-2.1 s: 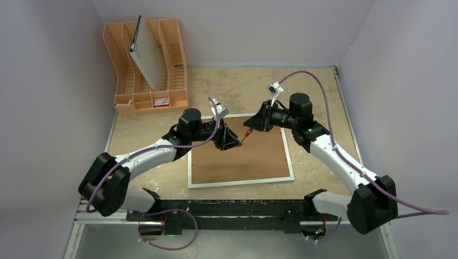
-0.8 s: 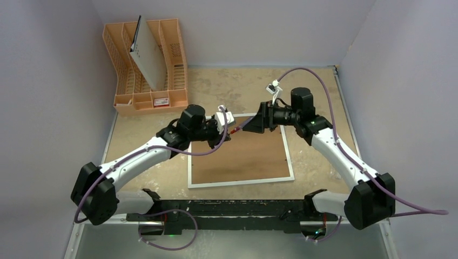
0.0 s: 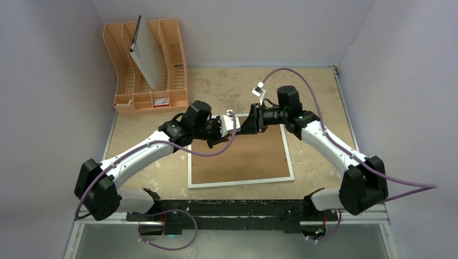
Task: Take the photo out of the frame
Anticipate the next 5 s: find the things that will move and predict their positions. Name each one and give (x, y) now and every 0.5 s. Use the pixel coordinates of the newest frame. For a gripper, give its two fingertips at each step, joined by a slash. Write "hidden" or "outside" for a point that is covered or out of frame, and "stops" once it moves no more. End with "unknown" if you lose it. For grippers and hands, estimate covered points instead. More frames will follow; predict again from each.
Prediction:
red and blue screwdriver: (235, 132) (235, 134) (235, 136) (234, 139) (233, 143) (232, 146) (221, 157) (213, 160) (210, 159) stops
robot's left gripper: (229, 138)/(229, 139) (228, 139)/(229, 140) (228, 139)/(229, 140) (228, 140)/(228, 141) (215, 128)/(221, 138) (187, 131)/(196, 132) (187, 146)/(194, 145) (187, 150)/(192, 149) stops
robot's right gripper: (236, 132)/(239, 131) (235, 135)/(237, 134) (236, 137)/(238, 137) (236, 136)/(237, 136) (237, 138)/(239, 137) (235, 145)/(237, 145) (220, 159)/(222, 159) (215, 158)/(218, 158) (213, 158)/(215, 158) (209, 158)/(212, 159) (209, 159)/(212, 160)

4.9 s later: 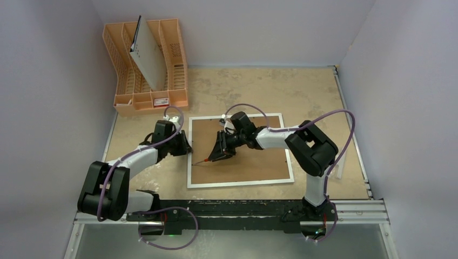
robot's left gripper: (190, 150)/(193, 150) (191, 150)/(193, 149) (186, 157)/(193, 155) (186, 164)/(193, 160) (184, 162)/(192, 158) (185, 166)/(193, 161) (188, 162)/(195, 158) (189, 162)/(194, 159) (186, 165)/(193, 161) (185, 171)/(191, 168) (187, 171)/(189, 170)

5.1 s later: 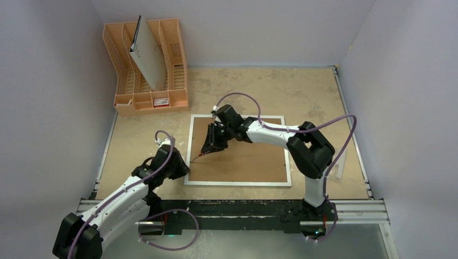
red and blue screwdriver: (201, 155) (198, 155) (194, 155) (191, 155) (192, 155) (203, 146) (211, 138) (210, 137) (207, 137) stops
robot's left gripper: (187, 171)/(190, 170) (187, 171)/(190, 170) (187, 172)/(189, 171) (187, 172)/(189, 171) (187, 172)/(189, 171) (185, 173)/(192, 171) (182, 157)/(194, 153) (175, 149)/(187, 143) (182, 149)/(190, 146) stops
robot's right gripper: (202, 151)/(205, 152) (195, 147)/(199, 147) (191, 149)/(195, 149) (188, 154)/(192, 153) (187, 152)/(191, 151) (209, 134)/(213, 134) (213, 136)/(216, 137) (211, 132)/(213, 132) (208, 130)/(210, 131) stops

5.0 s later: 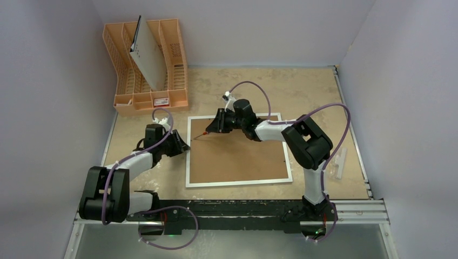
red and blue screwdriver: (206, 133) (206, 134) (205, 134) (204, 133) (203, 133) (199, 132) (195, 132) hidden hidden hidden (206, 146)
robot's right gripper: (207, 129)/(209, 129) (207, 130)/(209, 130) (206, 131)/(208, 131) (205, 130)/(207, 130) (204, 130)/(206, 131) (199, 126)/(201, 126) (192, 126)/(196, 125) (188, 129)/(191, 128) (185, 129)/(189, 128) (200, 132)/(204, 131) (208, 145)/(211, 145)

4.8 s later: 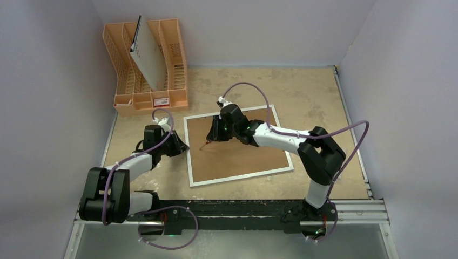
red and blue screwdriver: (208, 142) (203, 153) (200, 158) (202, 156) (200, 154) hidden hidden (246, 129) (259, 134) (262, 170) (263, 181)
robot's left gripper: (187, 148)/(188, 147) (187, 148)/(188, 147) (187, 148)/(188, 147) (187, 148)/(188, 147) (187, 148)/(188, 147) (187, 148)/(188, 147) (187, 148)/(188, 147) (184, 137)/(192, 135) (216, 97)/(223, 103) (223, 104)/(229, 111) (222, 109)/(228, 116)
robot's right gripper: (208, 137)/(211, 137) (205, 150)/(208, 150) (200, 151)/(203, 151) (203, 151)/(206, 150) (200, 149)/(203, 149) (191, 150)/(194, 149) (190, 151)/(193, 149) (237, 122)/(241, 122) (263, 127)/(266, 128) (261, 162)/(263, 163) (259, 180)/(261, 182)

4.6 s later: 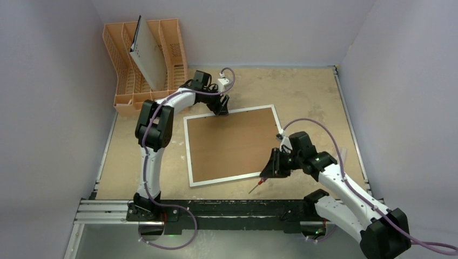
white picture frame with brown backing: (235, 144) (235, 142) (234, 141) (238, 143) (242, 144) (245, 147) stops
red and blue screwdriver: (261, 182) (263, 180) (265, 179) (273, 165) (282, 151) (288, 142) (276, 138) (258, 135) (247, 137) (244, 137) (239, 138)
robot's left gripper: (223, 107)/(229, 113) (222, 109)/(228, 116) (222, 111)/(227, 117) (217, 115)/(222, 120) (210, 128)/(217, 131) (208, 145)/(216, 148) (206, 139)/(215, 144) (238, 133)/(243, 141) (246, 138)/(250, 145) (247, 145)/(247, 146) (234, 146)/(234, 147)
robot's right gripper: (261, 175)/(263, 175) (259, 179)/(262, 180) (265, 169)/(267, 170) (275, 153)/(277, 155) (281, 138)/(282, 140) (282, 132)/(284, 133) (293, 118)/(296, 119) (247, 124)/(249, 124) (239, 121)/(240, 121) (238, 125)/(241, 124) (250, 128)/(255, 126)

